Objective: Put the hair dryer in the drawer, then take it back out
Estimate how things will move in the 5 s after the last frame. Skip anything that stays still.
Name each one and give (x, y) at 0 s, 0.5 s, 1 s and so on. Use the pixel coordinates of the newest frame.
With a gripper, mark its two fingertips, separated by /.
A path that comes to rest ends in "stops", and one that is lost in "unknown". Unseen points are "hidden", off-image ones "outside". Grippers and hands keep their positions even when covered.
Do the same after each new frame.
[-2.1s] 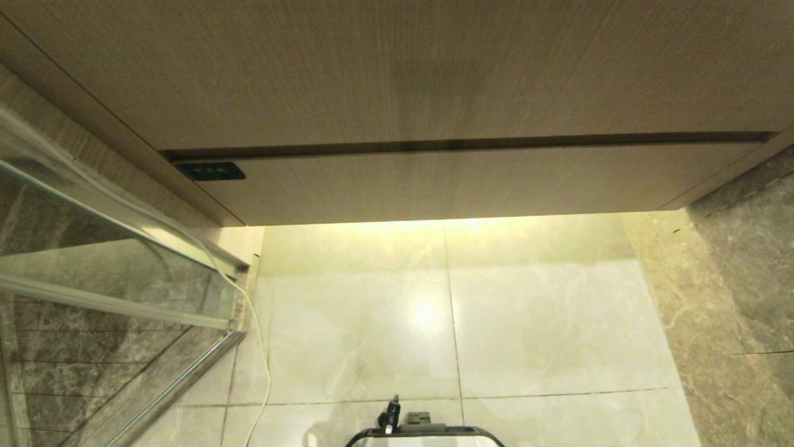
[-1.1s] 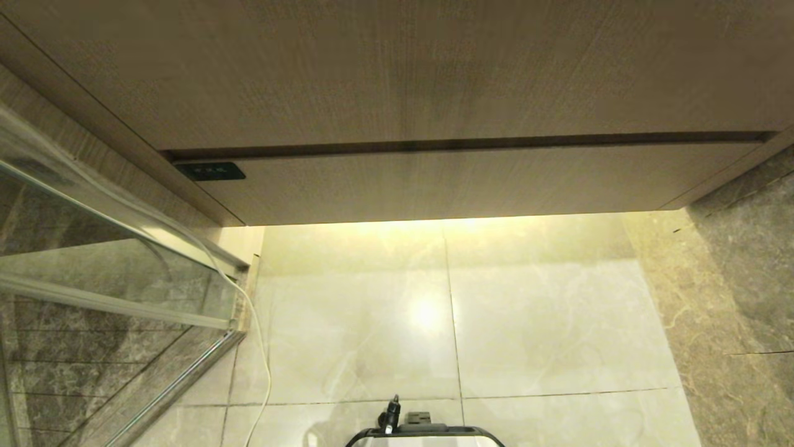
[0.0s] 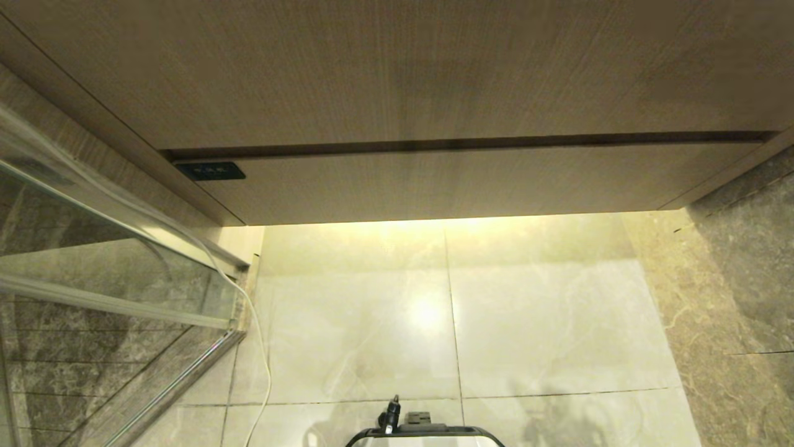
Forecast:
robot's right gripper: outside (680, 214)/(679, 213) (600, 267)/(600, 265) (587, 259)/(591, 246) (533, 227)/(551, 186) (528, 228)/(537, 166) (528, 220)/(540, 156) (521, 208)/(537, 147) (512, 200)/(531, 140) (506, 195)/(526, 138) (503, 211)/(523, 156)

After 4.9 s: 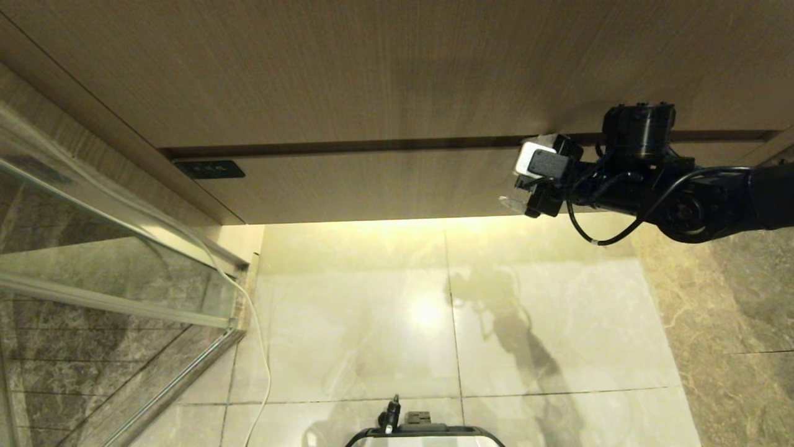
wooden drawer: (464, 183) (464, 204) (464, 226) (464, 221) (468, 271) (469, 286) (470, 293) stops
robot's right gripper: (503, 207)/(523, 152) (512, 235)/(529, 181) (527, 256)/(545, 202) (562, 296)/(576, 237) (620, 337)/(636, 269) (694, 365)/(727, 293) (760, 374)/(784, 345) outside outside outside outside

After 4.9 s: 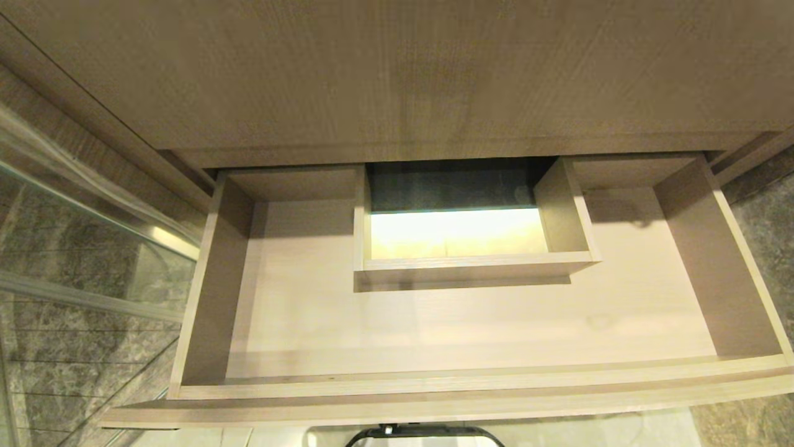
wooden drawer: (470, 294) (470, 294) (470, 294) (470, 294) (491, 299) (508, 306) (496, 307) (433, 308) (492, 316) (505, 318) (480, 314)

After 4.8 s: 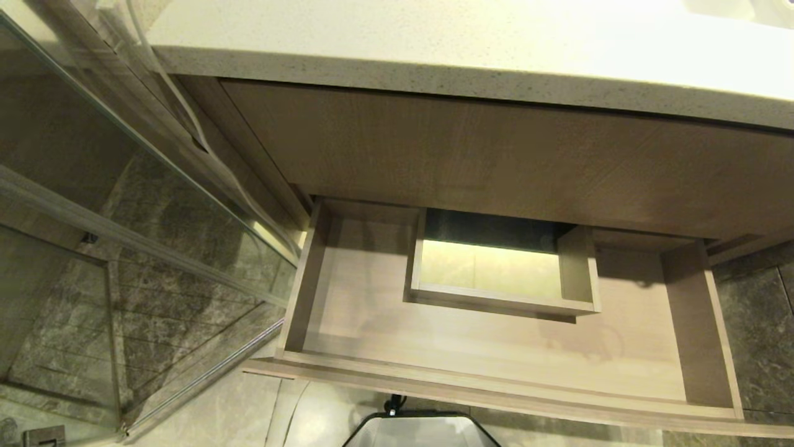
wooden drawer: (507, 319) (438, 307) (455, 313) (479, 320) (500, 326) (498, 330) (497, 334) (496, 335) (522, 346) (526, 348) (500, 335)
white hair dryer with cord: hidden (737, 10) (748, 22) (759, 34) (769, 49) (767, 79) (763, 103) (758, 112) (787, 134) (792, 137) (758, 120)

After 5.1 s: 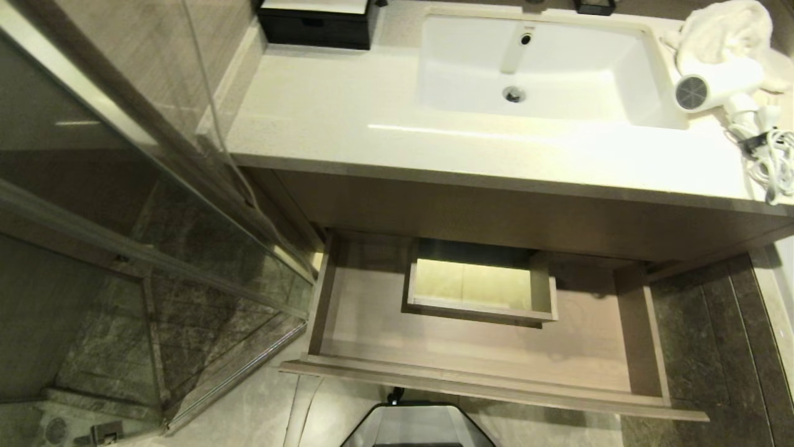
wooden drawer: (486, 329) (418, 321) (397, 322) (397, 322) (402, 343) (406, 370) (412, 385) (413, 395) (413, 405) stops
white hair dryer with cord: (741, 110) (575, 64) (530, 58) (530, 58) (539, 81) (551, 110) (562, 144) (568, 166) (574, 187) stops

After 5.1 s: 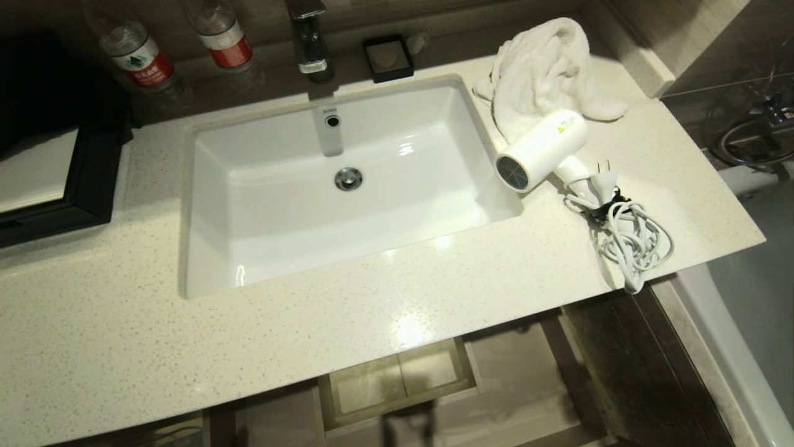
white hair dryer with cord: (578, 185) (578, 185) (578, 185) (578, 185) (578, 185) (583, 184) (593, 181) (609, 172) (637, 150) (666, 128) (696, 103)
robot's right gripper: outside (771, 251)/outside (658, 246)/(696, 207) (611, 228)/(653, 189) (581, 218)/(621, 181) (577, 215)/(609, 182) (588, 210)/(606, 190) (607, 197)/(628, 177) (630, 175)/(654, 154) (662, 167)/(689, 143) (698, 151)/(732, 130)

